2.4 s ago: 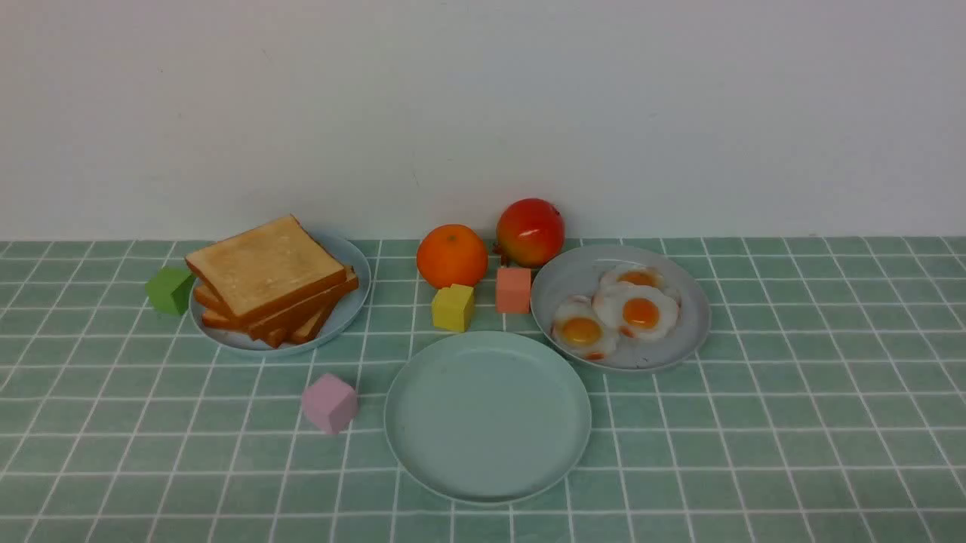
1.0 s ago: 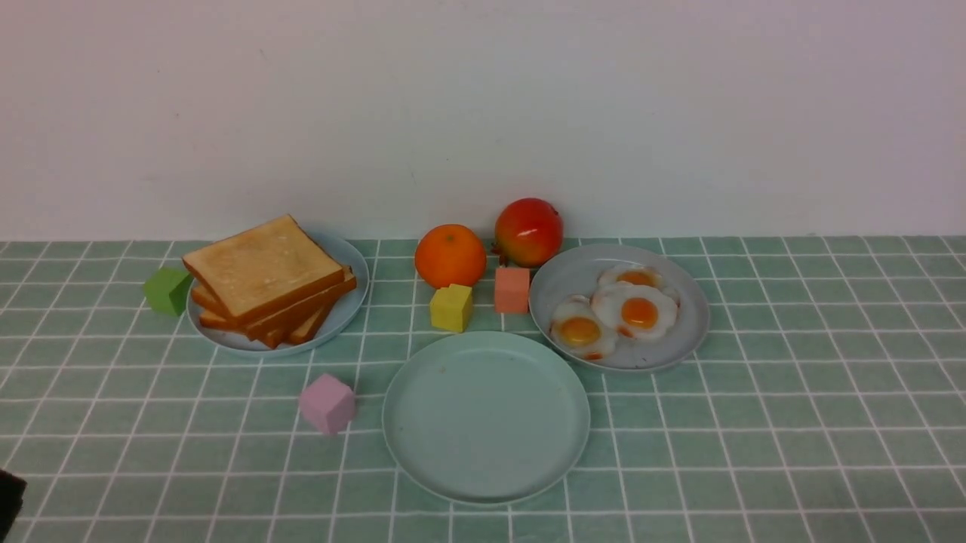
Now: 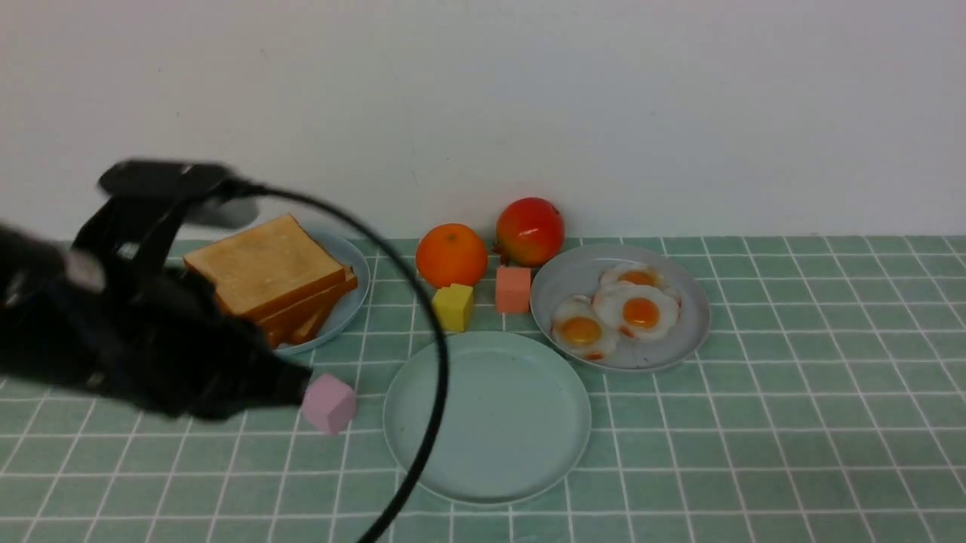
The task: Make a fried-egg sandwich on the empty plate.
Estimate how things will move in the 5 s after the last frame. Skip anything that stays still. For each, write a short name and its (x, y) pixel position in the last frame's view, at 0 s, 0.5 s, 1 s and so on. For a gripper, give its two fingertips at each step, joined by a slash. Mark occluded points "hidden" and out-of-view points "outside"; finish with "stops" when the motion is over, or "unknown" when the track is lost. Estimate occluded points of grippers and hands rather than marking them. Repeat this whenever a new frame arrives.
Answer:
toast slice: (266, 267) (266, 267) (264, 268) (258, 270) (323, 285) (460, 351) (493, 411) (494, 421) stops
robot's left gripper: (284, 387)/(284, 387) (265, 262)/(265, 262) (254, 266)/(288, 288) (268, 289)/(285, 302) (273, 229)/(274, 230) (488, 409)/(488, 410) (508, 403)/(514, 413) (486, 392)/(509, 426) (422, 267)/(422, 267) (144, 389)/(144, 389) (166, 392)/(166, 392)
robot's right gripper: outside outside outside outside outside outside outside outside (820, 354)/(837, 352) (674, 305)/(710, 308) (654, 303)/(690, 314)

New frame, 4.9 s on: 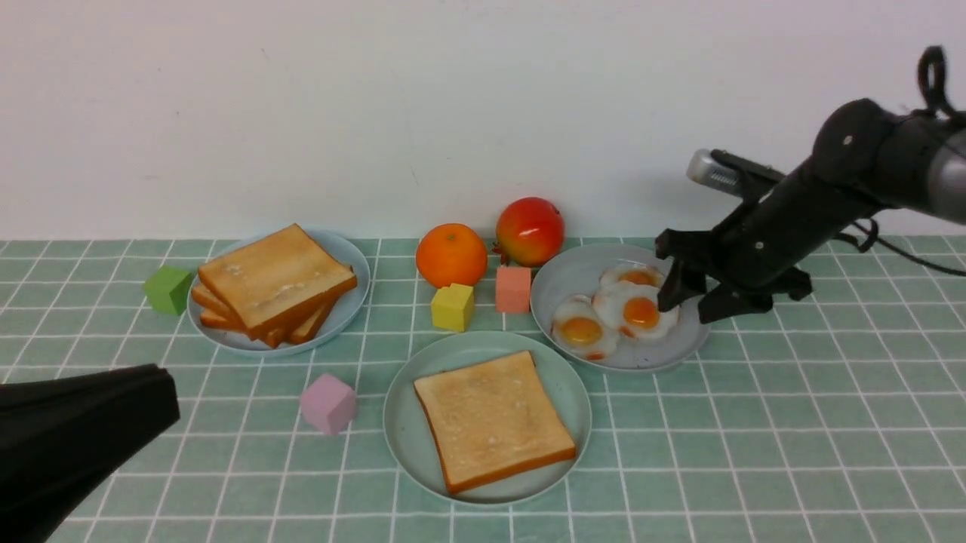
fried egg: (637, 311) (635, 311) (633, 311) (629, 310) (625, 303) (637, 281) (546, 334) (481, 379) (483, 403) (485, 419) (485, 419)
robot's left gripper: (165, 391)/(165, 391) (167, 392)/(168, 392) (170, 394)/(170, 394) (170, 394)/(171, 394) (170, 395)/(171, 395) (170, 405)/(170, 406) (151, 423)/(152, 423) (149, 422)/(150, 423) (149, 422)/(151, 424) (266, 449)/(266, 449) (287, 291)/(287, 291)
robot's right gripper: (661, 303)/(698, 313) (645, 297)/(679, 311) (644, 297)/(678, 313) (641, 299)/(672, 316) (654, 305)/(667, 312) (666, 257)/(673, 260) (636, 272)/(644, 275) (508, 360)/(516, 363) (530, 389)/(557, 399) (734, 297)/(756, 293) (941, 344)/(942, 343)

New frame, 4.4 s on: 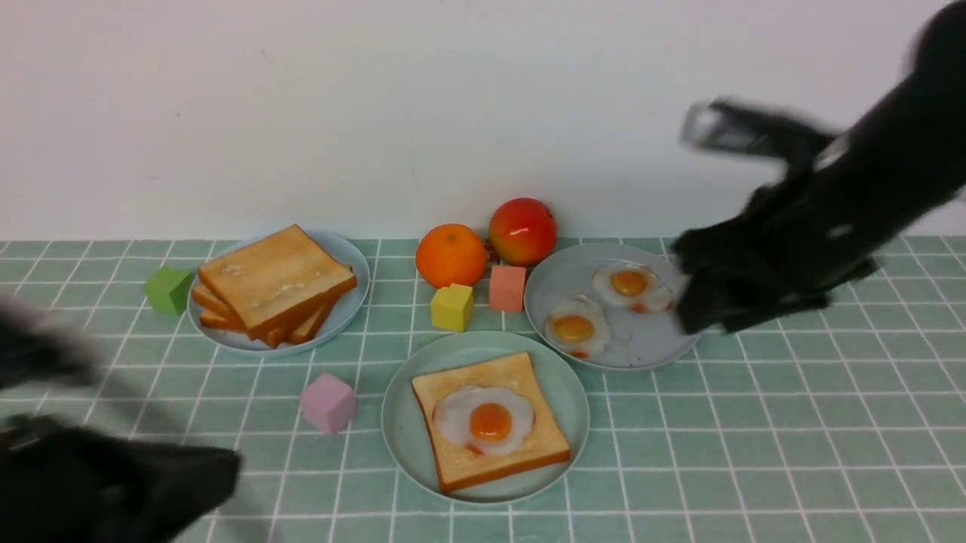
toast slice: (276, 281) (276, 281) (276, 281) (276, 281) (278, 279) (313, 254) (367, 217) (492, 400) stops
robot's left gripper: (223, 471)/(224, 471) (289, 298)/(289, 298) (263, 293)/(293, 317) (233, 300)/(264, 328) (250, 303)/(276, 332) (259, 312)/(262, 316) (352, 271)/(356, 276) (465, 436)/(467, 442) (463, 453)/(465, 459) (458, 432)/(471, 473) (471, 395)/(500, 468)
robot's right gripper: (678, 322)/(715, 322) (912, 338)/(912, 338) outside outside outside outside outside outside outside outside outside

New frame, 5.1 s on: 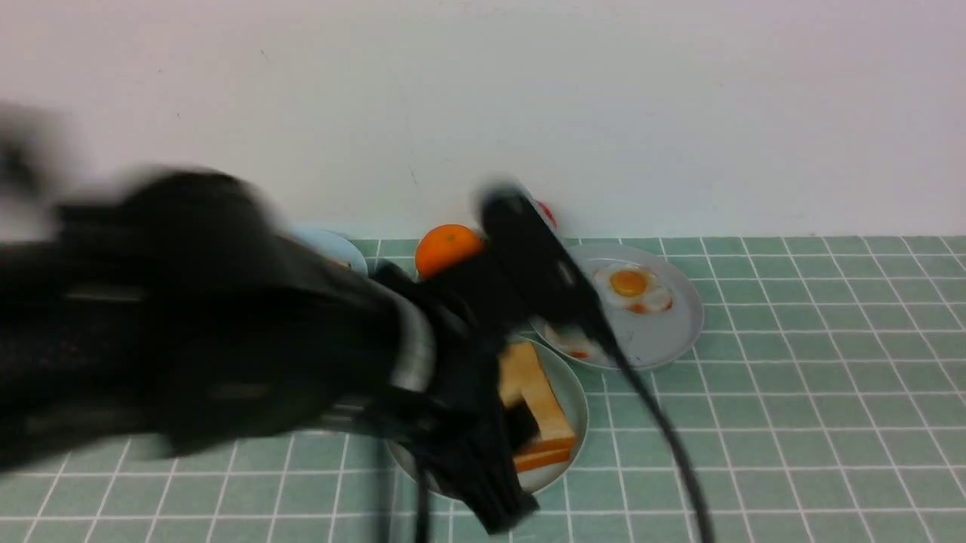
robot's left gripper: (479, 373)/(516, 435) (229, 489)/(229, 489) outside outside outside outside outside outside outside stops

